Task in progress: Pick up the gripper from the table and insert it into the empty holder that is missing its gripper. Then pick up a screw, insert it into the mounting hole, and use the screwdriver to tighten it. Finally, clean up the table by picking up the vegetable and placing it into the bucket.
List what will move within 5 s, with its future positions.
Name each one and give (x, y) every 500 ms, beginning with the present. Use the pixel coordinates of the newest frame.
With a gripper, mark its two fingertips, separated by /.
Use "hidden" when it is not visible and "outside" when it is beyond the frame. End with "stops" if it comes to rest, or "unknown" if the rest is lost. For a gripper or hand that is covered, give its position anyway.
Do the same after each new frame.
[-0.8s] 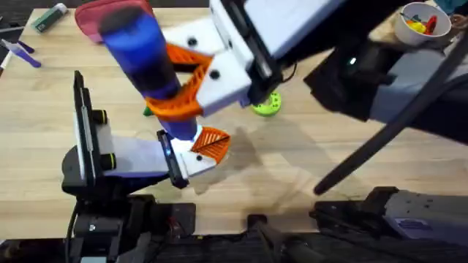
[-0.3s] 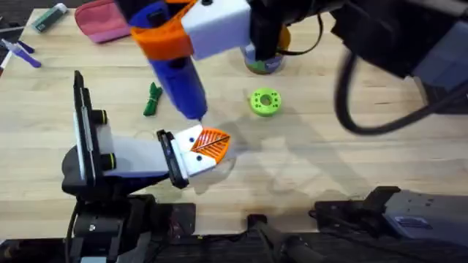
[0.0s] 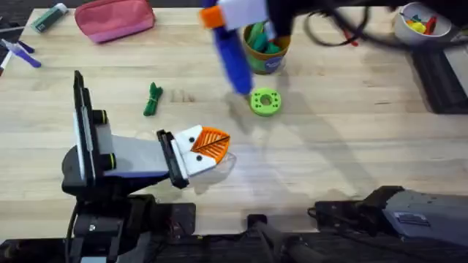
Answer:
blue electric screwdriver: (224, 37) (322, 26) (337, 57) (341, 80) (337, 83) (333, 82) stops
left gripper: (230, 135)/(230, 137) (230, 135)/(230, 137) (230, 135)/(230, 137) (230, 135)/(230, 137) (230, 135)/(230, 137) (230, 135)/(230, 137) (230, 135)/(230, 137) (230, 135)/(230, 137) (230, 135)/(230, 137) (225, 126)/(235, 149) (221, 116)/(240, 159)
right gripper: (201, 16)/(208, 1) (302, 1)/(319, 0) (322, 42)/(338, 39) (325, 77)/(336, 67) (319, 90)/(327, 74) (317, 95)/(322, 73) (316, 100)/(320, 70) (316, 91)/(322, 63) (314, 68)/(322, 49) (326, 72)/(332, 56) (331, 93)/(335, 77)

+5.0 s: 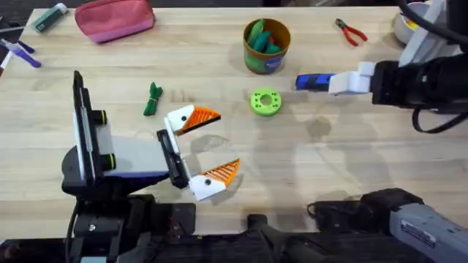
green toy vegetable bundle: (153, 99) (153, 99) (153, 99) (153, 99) (153, 99) (153, 99) (150, 93) (136, 64) (136, 39) (194, 35) (252, 31)
left gripper: (221, 116)/(240, 159) (193, 105)/(225, 134) (133, 74)/(184, 91) (101, 78)/(160, 84) (109, 96)/(157, 97) (127, 101)/(162, 103) (136, 95)/(162, 98) (126, 64)/(144, 67) (130, 38)/(142, 41) (189, 34)/(200, 36) (247, 29)/(258, 32)

